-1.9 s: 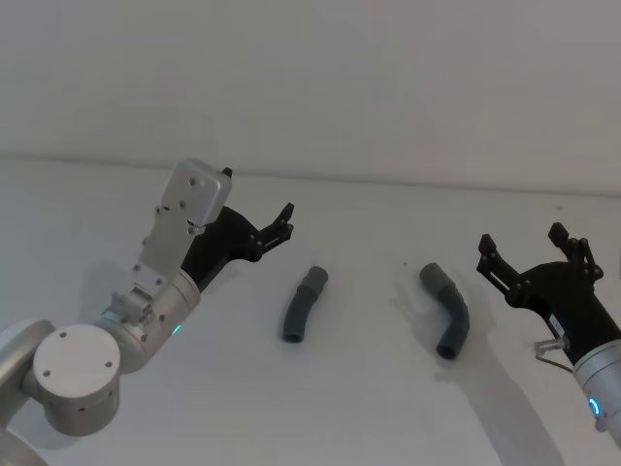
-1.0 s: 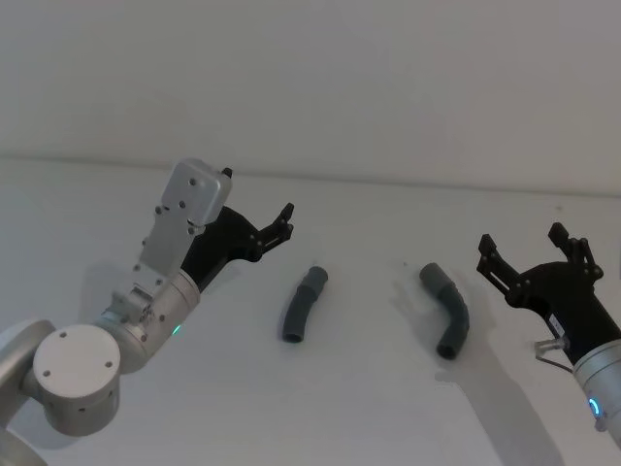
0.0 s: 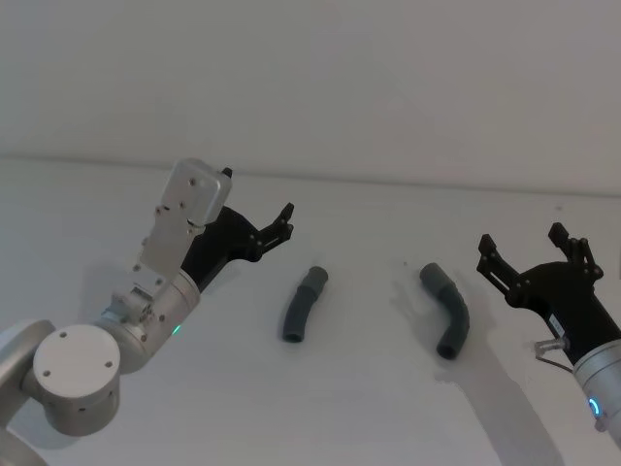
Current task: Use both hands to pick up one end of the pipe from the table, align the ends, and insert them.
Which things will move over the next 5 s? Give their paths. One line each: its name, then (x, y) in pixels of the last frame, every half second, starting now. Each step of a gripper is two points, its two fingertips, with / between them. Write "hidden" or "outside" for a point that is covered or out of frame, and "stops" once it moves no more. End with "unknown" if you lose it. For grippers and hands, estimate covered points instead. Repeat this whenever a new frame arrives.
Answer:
left gripper: (228, 171)/(290, 206) (233, 166)/(295, 200) (244, 174)/(306, 203) (259, 201)/(318, 230) (265, 228)/(322, 258) (257, 245)/(313, 275) (263, 249)/(317, 280) (267, 251)/(320, 282) (275, 258)/(328, 285) (273, 262)/(326, 291) (269, 263)/(322, 292)
right gripper: (485, 237)/(557, 226) (479, 236)/(550, 224) (460, 246)/(528, 231) (443, 258)/(508, 247) (420, 271)/(482, 257) (403, 275)/(463, 258) (405, 272)/(463, 255) (408, 272)/(467, 254) (418, 281)/(476, 265) (415, 290)/(471, 274) (413, 295)/(469, 279)

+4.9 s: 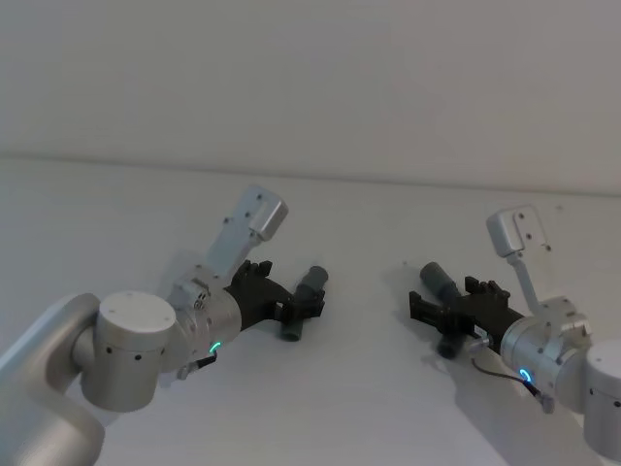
gray hose with white connector: (303, 302) (300, 301) (298, 300) (294, 298) (285, 288) (285, 273) (286, 255) (303, 227) (320, 218) (333, 221) (335, 224)
bent gray corrugated hose: (451, 309) (451, 309) (448, 310) (445, 311) (445, 310) (445, 297) (445, 281) (449, 244) (453, 215) (468, 214) (475, 232)
left gripper: (269, 263)/(322, 292) (268, 263)/(320, 292) (268, 264)/(319, 292) (271, 265)/(316, 289) (281, 271)/(304, 285) (283, 256)/(303, 271) (286, 238)/(304, 253) (305, 209)/(318, 229) (325, 199)/(334, 225) (341, 201)/(344, 230) (345, 204)/(345, 234)
right gripper: (412, 294)/(469, 279) (413, 296)/(469, 282) (423, 294)/(460, 284) (432, 294)/(454, 287) (433, 294)/(454, 287) (432, 281)/(453, 274) (432, 265)/(453, 257) (433, 229)/(453, 217) (433, 204)/(450, 187) (447, 205)/(461, 187) (454, 226)/(468, 207)

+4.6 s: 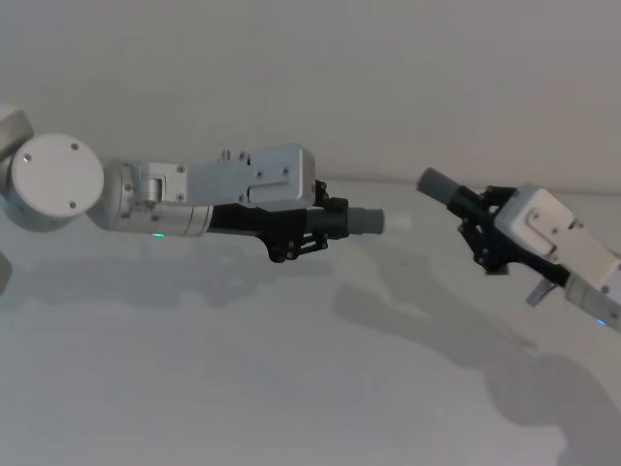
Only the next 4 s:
bent gray corrugated hose: (472, 215) (475, 237) (479, 259) (465, 272) (445, 269) (447, 265) (452, 261) (444, 260) (445, 255)
right gripper: (450, 207)/(464, 188) (455, 230)/(469, 211) (460, 254)/(474, 234) (447, 270)/(460, 248) (426, 269)/(438, 248) (429, 263)/(442, 242) (434, 257)/(447, 237) (426, 257)/(438, 237) (429, 252)/(441, 231)

